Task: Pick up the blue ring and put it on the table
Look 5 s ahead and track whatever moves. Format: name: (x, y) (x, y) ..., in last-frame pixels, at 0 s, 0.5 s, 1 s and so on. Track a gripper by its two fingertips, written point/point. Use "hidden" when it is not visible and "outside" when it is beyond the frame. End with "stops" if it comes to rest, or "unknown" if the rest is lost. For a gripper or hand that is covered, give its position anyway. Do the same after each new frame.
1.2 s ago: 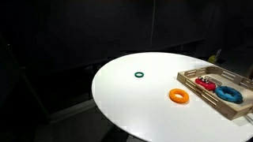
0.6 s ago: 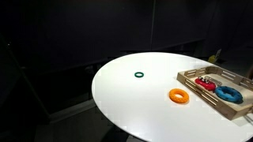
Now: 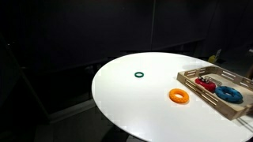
blue ring: (229, 94) (229, 94) (229, 94) (229, 94) (229, 94) (229, 94) (228, 91) (226, 84) (220, 76) (217, 74) (215, 74)
black robot gripper: outside outside outside (238, 82)/(250, 80) (233, 86)/(244, 84) (231, 90)/(238, 88) (230, 88)/(235, 87) (228, 82)/(233, 81) (222, 74)/(226, 73) (219, 72)/(223, 71) (217, 72)/(221, 71)

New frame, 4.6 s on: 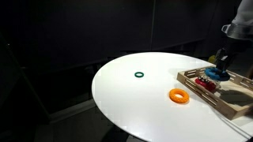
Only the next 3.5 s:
blue ring: (217, 74) (214, 74) (200, 73) (183, 78) (174, 88) stops
black robot gripper: (219, 72)/(223, 71) (216, 72)/(220, 71) (202, 72)/(206, 71) (185, 77)/(189, 76) (178, 83)/(185, 79) (181, 73)/(189, 67) (193, 55)/(200, 50) (201, 43)/(209, 39)

